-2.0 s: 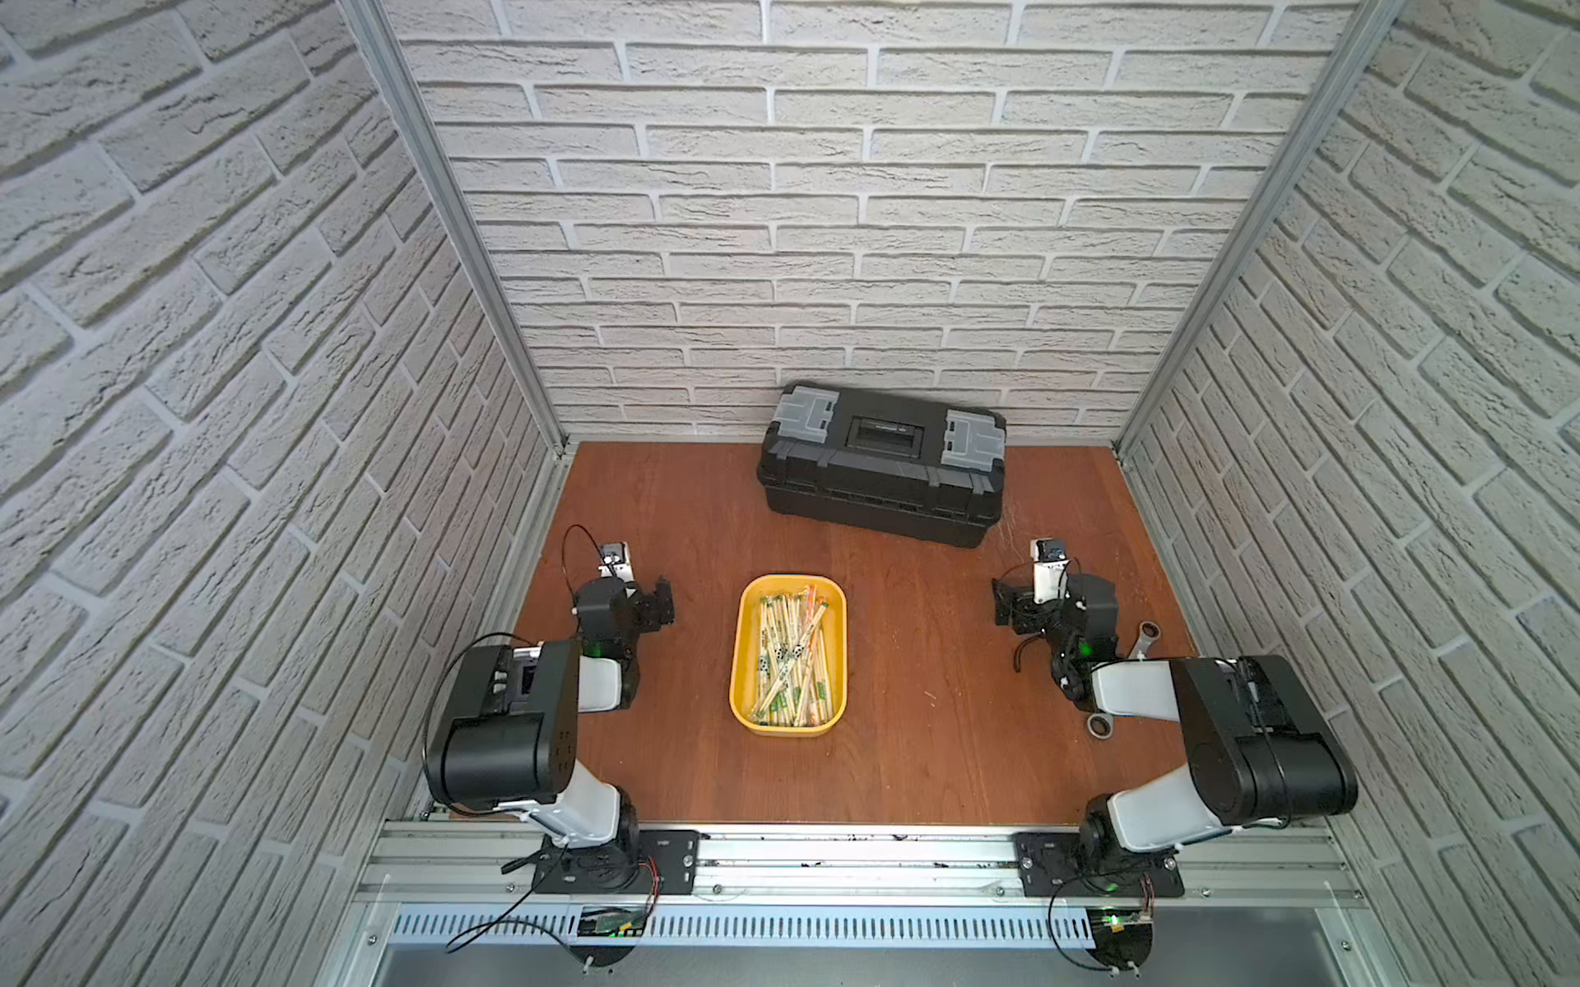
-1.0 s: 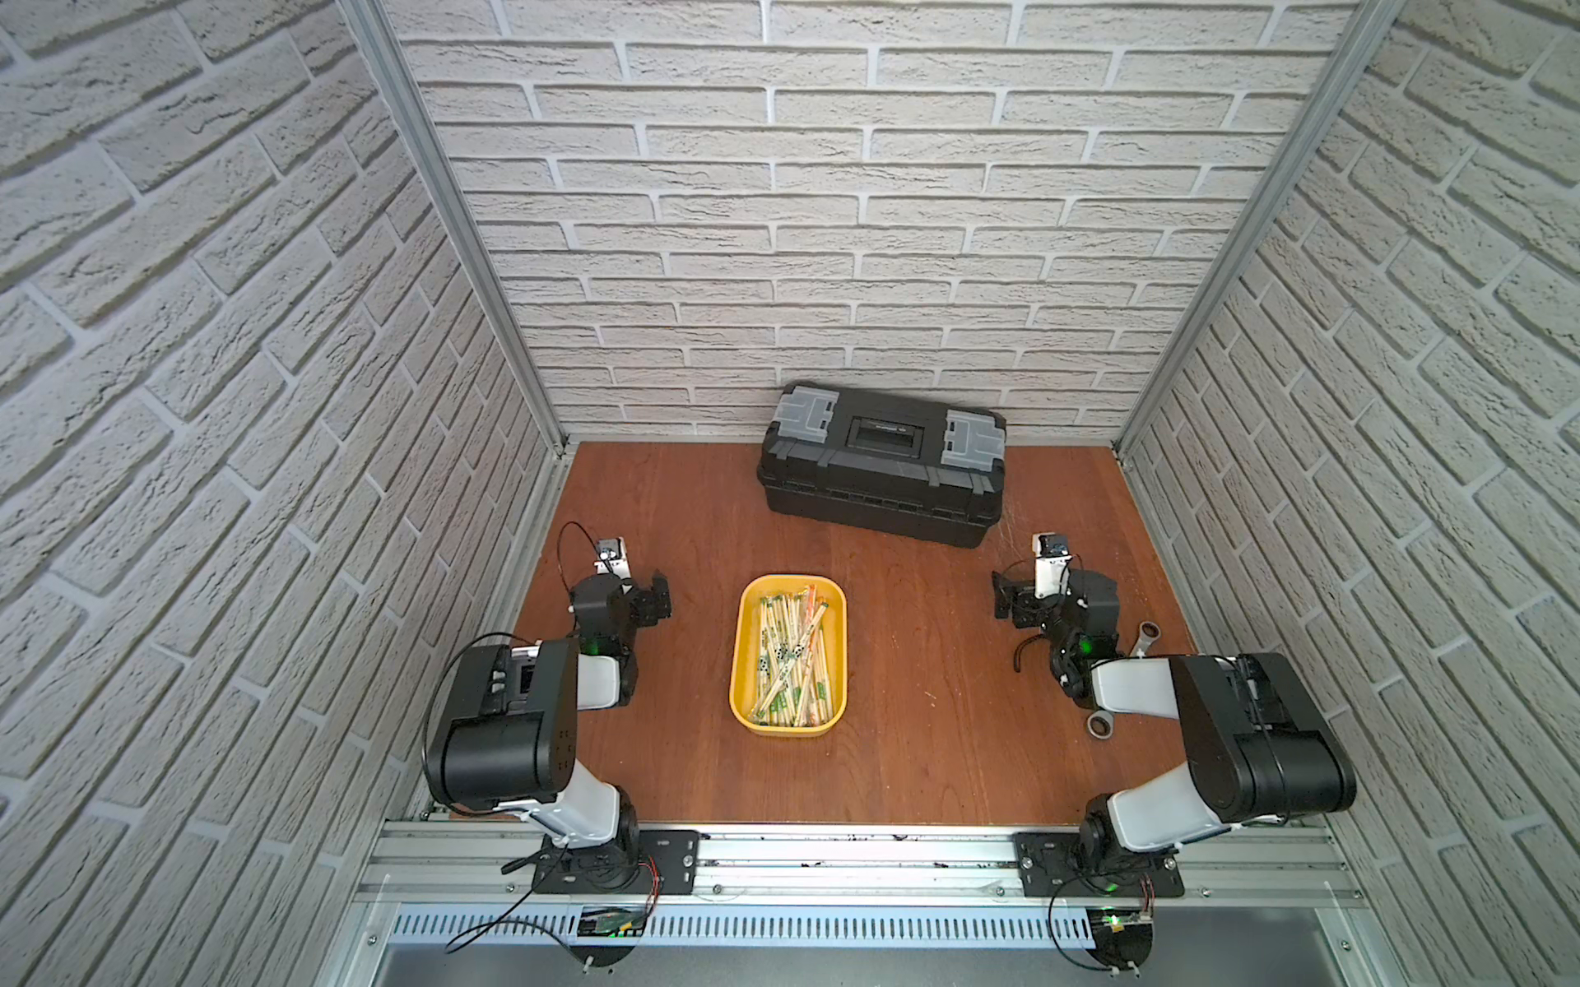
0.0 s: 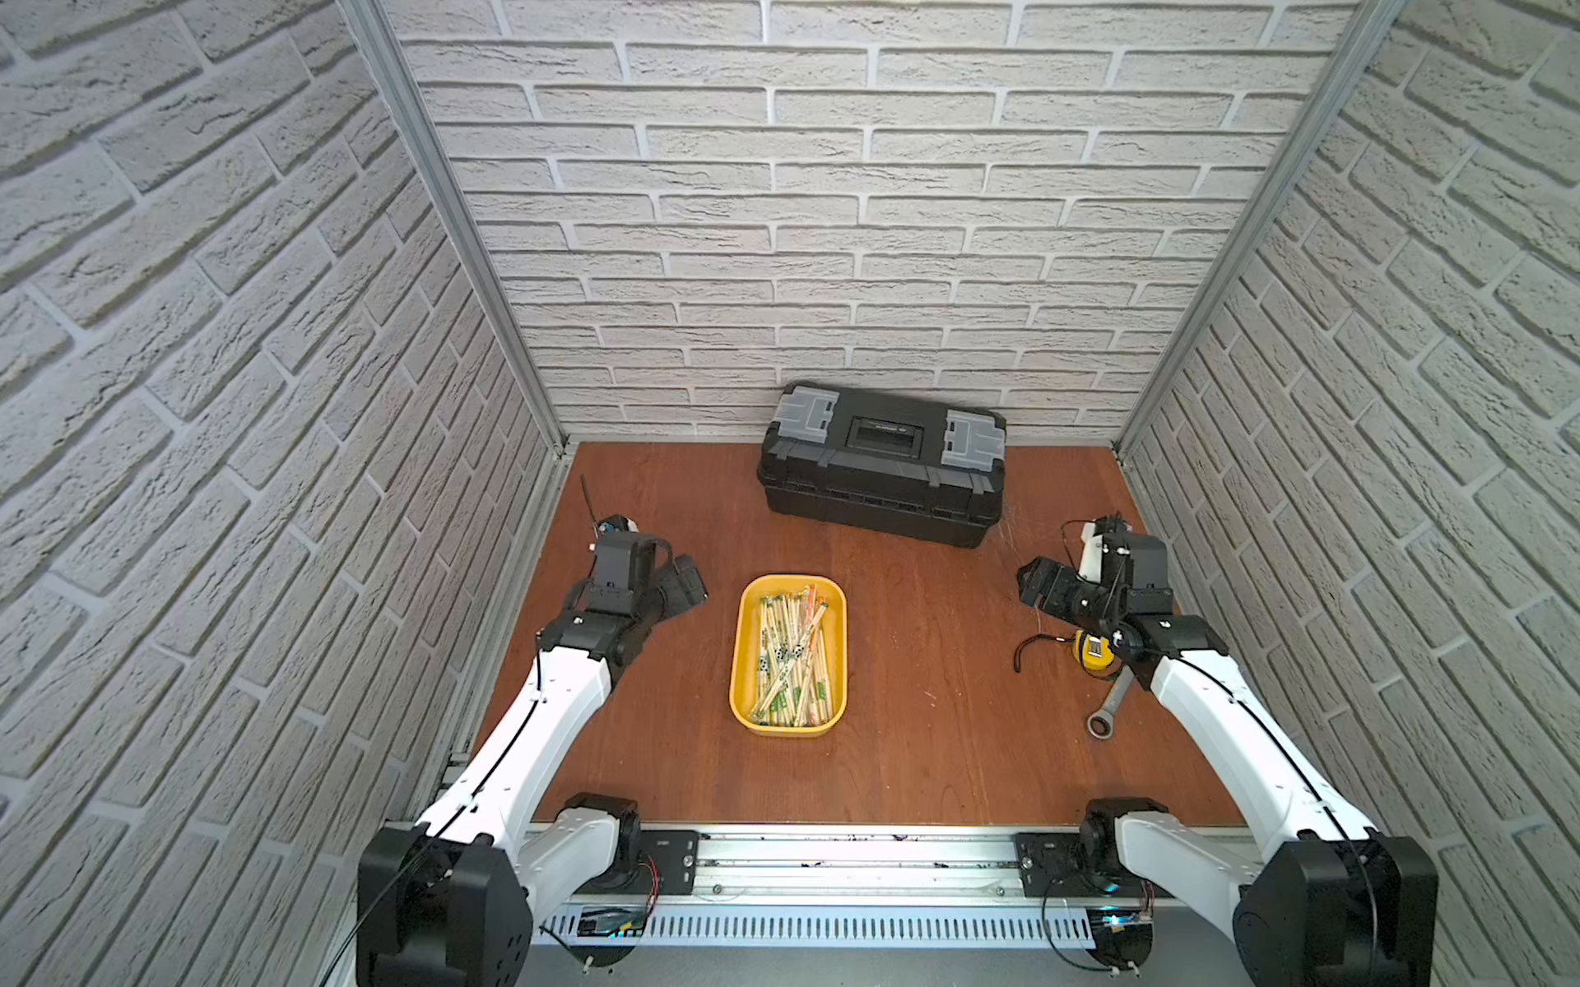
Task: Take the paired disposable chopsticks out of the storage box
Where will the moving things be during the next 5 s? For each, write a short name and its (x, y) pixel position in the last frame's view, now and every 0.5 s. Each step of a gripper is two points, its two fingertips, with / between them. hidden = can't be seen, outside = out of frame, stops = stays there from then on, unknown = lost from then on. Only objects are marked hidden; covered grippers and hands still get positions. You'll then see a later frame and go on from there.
robot's left gripper: (637, 596)/(694, 571) (708, 663)/(761, 639) (749, 648)/(802, 627) (681, 638)/(732, 604) (665, 638)/(715, 604) (672, 642)/(722, 609) stops
robot's right gripper: (1019, 573)/(1069, 593) (932, 632)/(969, 640) (902, 627)/(936, 633) (842, 633)/(874, 634) (808, 653)/(828, 653) (796, 647)/(812, 648) stops

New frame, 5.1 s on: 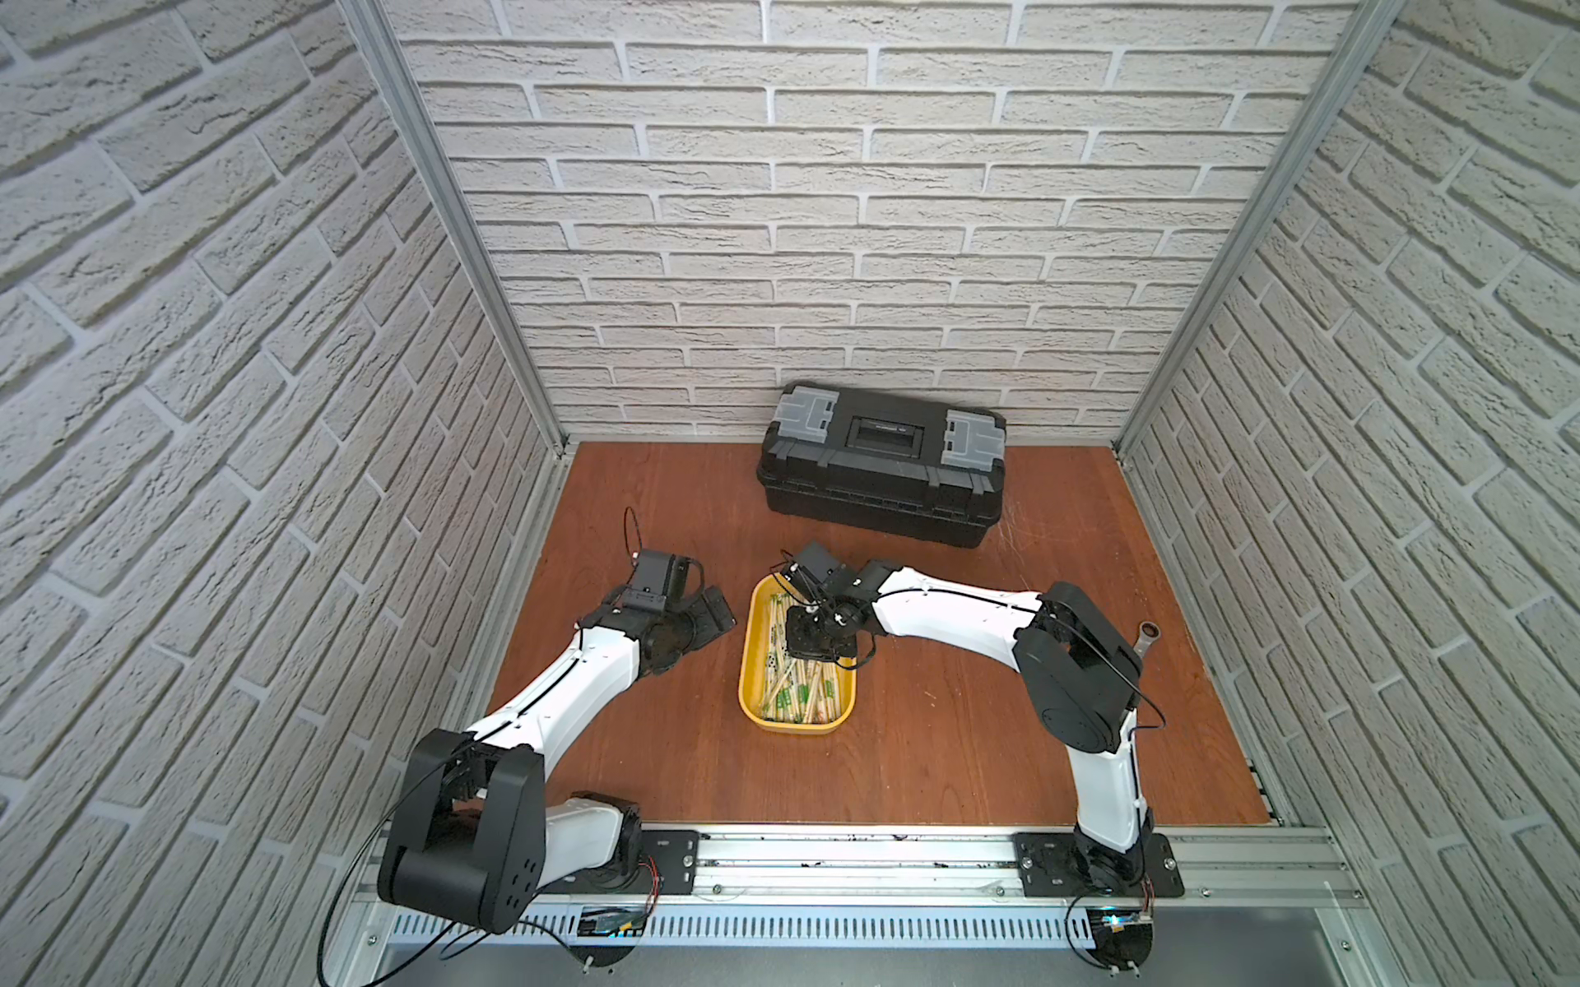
wrapped chopstick pair: (805, 651) (805, 651) (863, 652) (921, 653) (966, 657) (991, 666) stops
robot's left gripper: (681, 646)/(730, 614) (683, 646)/(732, 615) (682, 642)/(732, 612) (695, 631)/(750, 607) (707, 627)/(763, 607) (704, 626)/(760, 605) (701, 625)/(758, 605) (684, 622)/(740, 600) (673, 631)/(729, 607) stops
robot's right gripper: (792, 653)/(802, 654) (793, 652)/(795, 652) (802, 623)/(803, 623) (899, 626)/(901, 626) (970, 646)/(972, 646) (976, 653)/(993, 652) (960, 642)/(989, 641) (893, 619)/(916, 619) (826, 622)/(845, 621) (807, 620)/(825, 620) (808, 624)/(826, 624)

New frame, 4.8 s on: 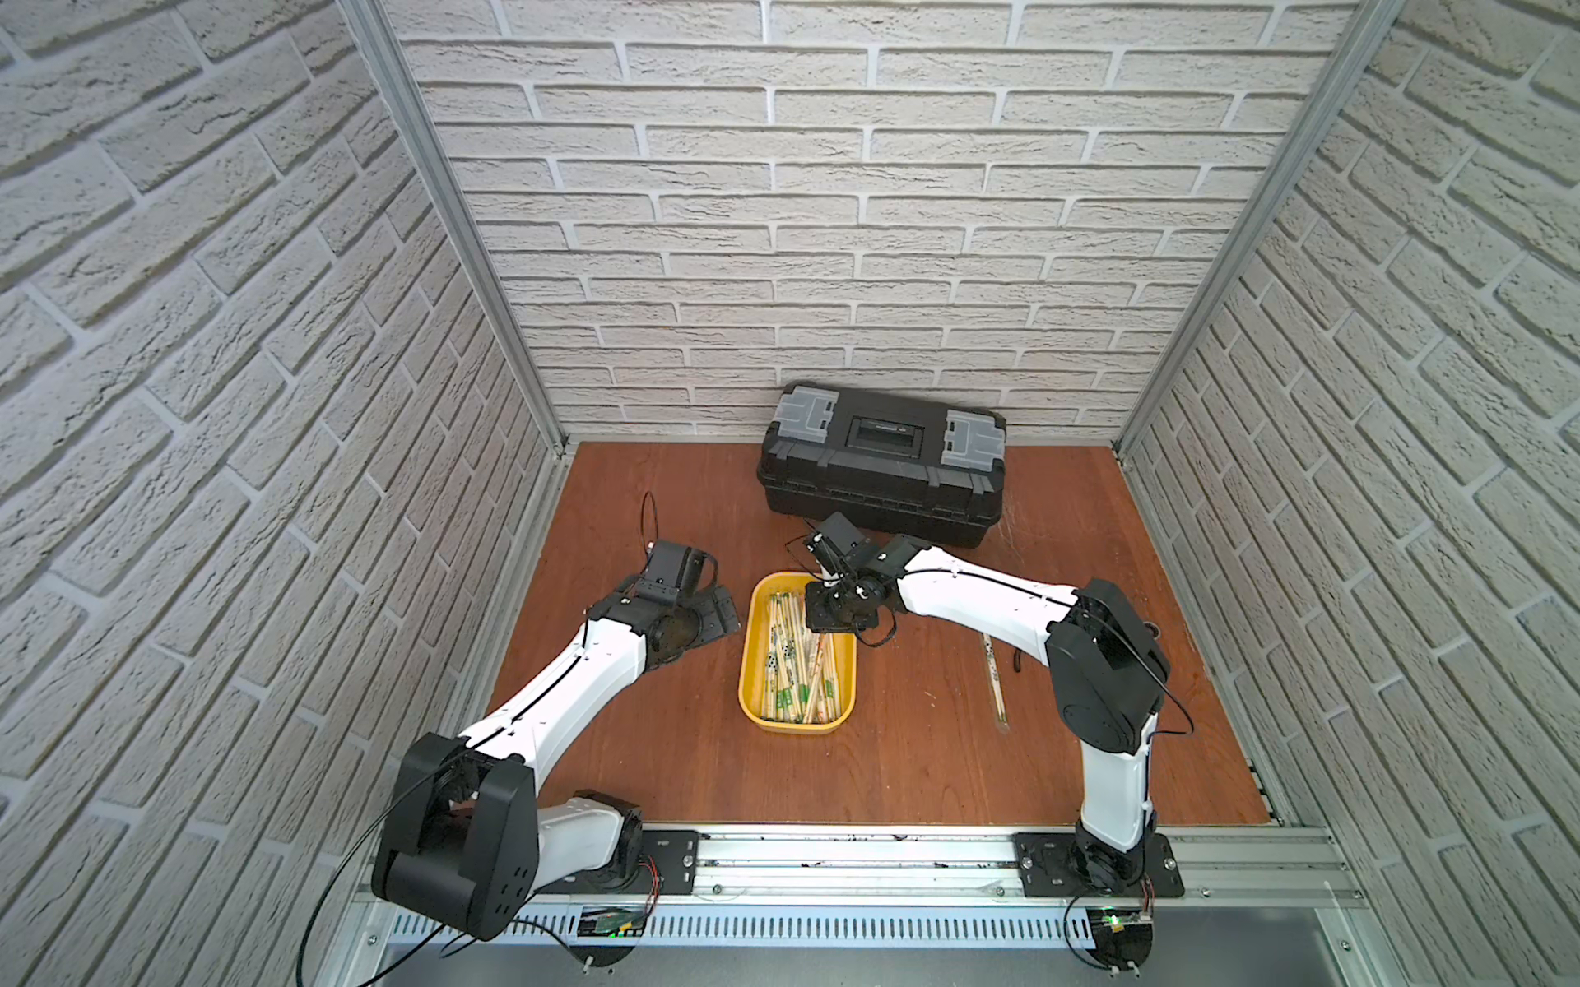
wrapped chopstick pair: (812, 654) (812, 654) (812, 654) (812, 654) (810, 636) (820, 617) (894, 652) (948, 674) (972, 674) stops
robot's left gripper: (674, 638)/(730, 614) (675, 641)/(731, 617) (677, 641)/(732, 617) (678, 641)/(733, 617) (679, 642)/(734, 617) (688, 630)/(743, 607) (719, 617)/(776, 601) stops
robot's right gripper: (807, 623)/(826, 623) (805, 626)/(821, 626) (804, 621)/(813, 621) (808, 629)/(810, 629) (801, 607)/(803, 607) (807, 590)/(809, 590) (884, 605)/(887, 605) (960, 636)/(963, 636) (974, 634)/(976, 634) (969, 630)/(980, 629) (964, 623)/(979, 623)

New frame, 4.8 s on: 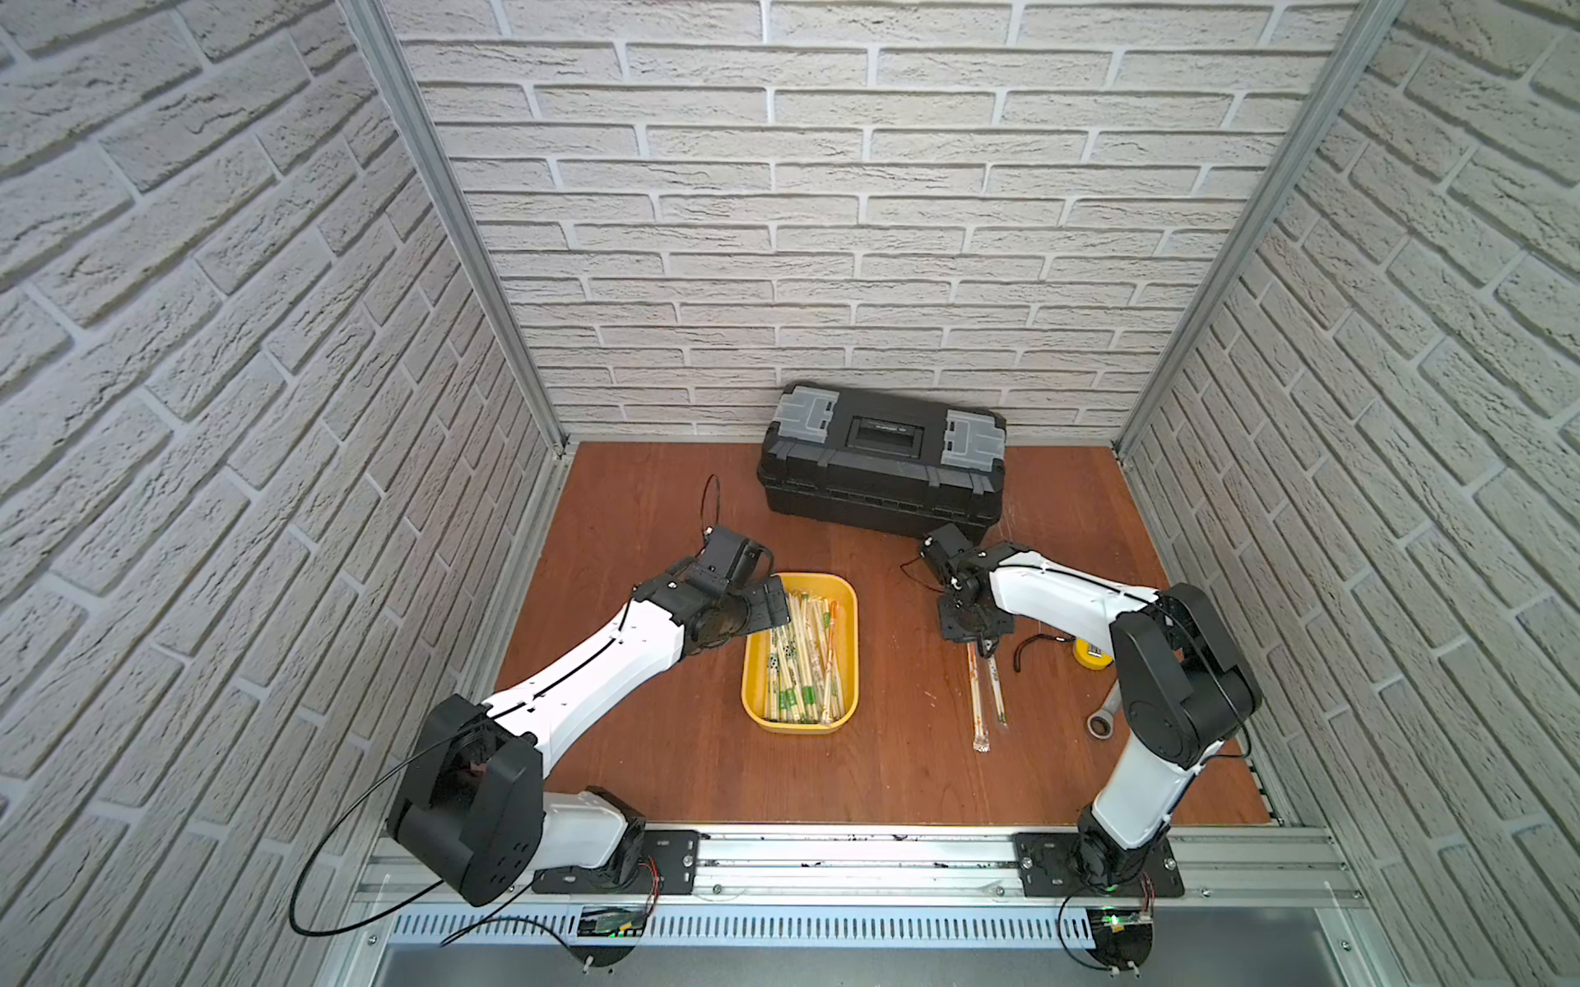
wrapped chopstick pair: (829, 654) (829, 654) (829, 654) (829, 654) (829, 654) (834, 657) (844, 657) (886, 651) (945, 663) (957, 675) (960, 683)
robot's left gripper: (724, 620)/(782, 605) (710, 625)/(768, 608) (685, 630)/(742, 608) (683, 638)/(739, 616) (683, 640)/(739, 618) (682, 642)/(738, 619) (683, 640)/(738, 617) (697, 630)/(753, 605) (728, 606)/(782, 573) (722, 606)/(768, 556) (722, 609)/(760, 549)
robot's right gripper: (969, 630)/(982, 629) (933, 599)/(950, 600) (845, 618)/(863, 618) (822, 643)/(842, 641) (818, 650)/(838, 649) (824, 654)/(831, 654) (830, 646)/(833, 646) (880, 625)/(882, 625) (944, 643)/(946, 643) (954, 655)/(960, 654) (953, 656)/(972, 654)

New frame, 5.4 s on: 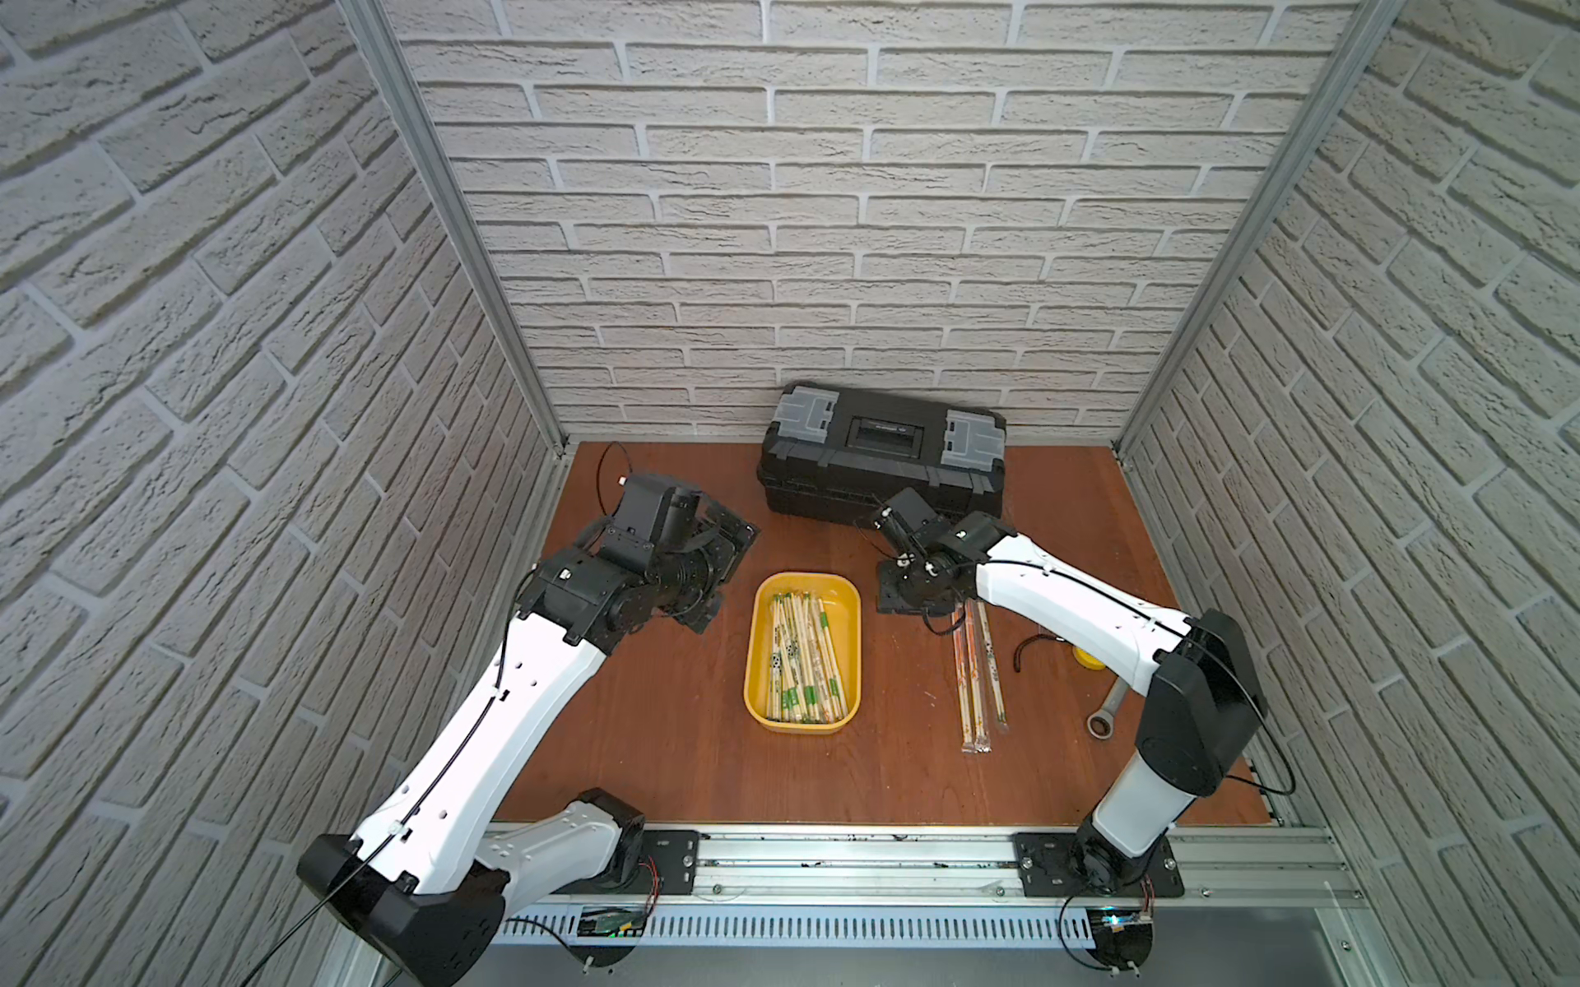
green-printed wrapped chopstick pair: (810, 656) (810, 656) (810, 656) (810, 656) (810, 656) (810, 655) (812, 650) (812, 651) (813, 651) (819, 642) (862, 637)
robot's left gripper: (722, 593)/(755, 530) (704, 579)/(731, 514) (693, 595)/(725, 535) (638, 634)/(679, 578) (637, 649)/(682, 597) (638, 652)/(685, 603) (643, 647)/(692, 603) (649, 647)/(698, 603) stops
robot's right gripper: (880, 601)/(911, 603) (807, 634)/(835, 633) (803, 646)/(823, 645) (801, 649)/(814, 649) (803, 649)/(805, 648) (806, 642)/(807, 642) (810, 627)/(812, 627) (808, 627)/(822, 626) (809, 629)/(822, 629) (817, 629)/(820, 629) (859, 606)/(861, 606)

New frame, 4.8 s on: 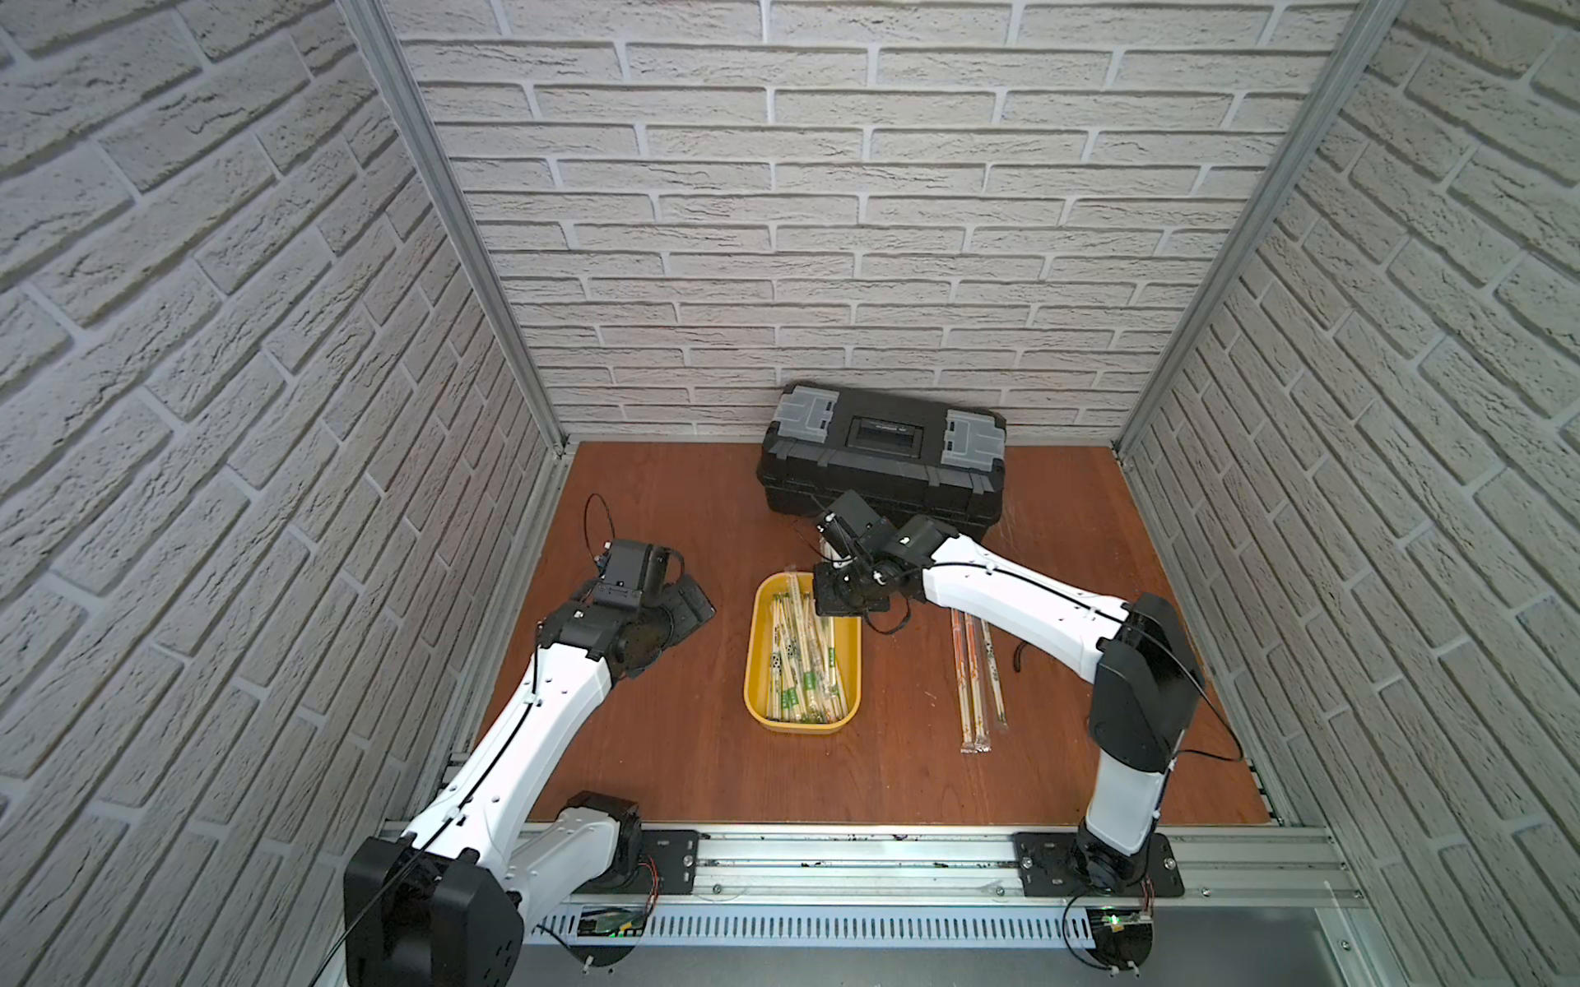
green-printed wrapped chopstick pair: (829, 617) (900, 661) (938, 674) stops
green-printed wrapped chopstick pair: (800, 634) (800, 634) (800, 634) (800, 634) (800, 634) (800, 634) (800, 634) (800, 634) (802, 630) (820, 609) (881, 638)
robot's right gripper: (825, 602)/(827, 602) (904, 641)/(907, 641) (935, 648)/(937, 648) (940, 652)/(953, 651) (933, 638)/(948, 638) (851, 607)/(871, 608) (801, 621)/(821, 620) (793, 622)/(807, 622) (797, 620)/(799, 620) (806, 583)/(809, 583) (888, 612)/(890, 612)

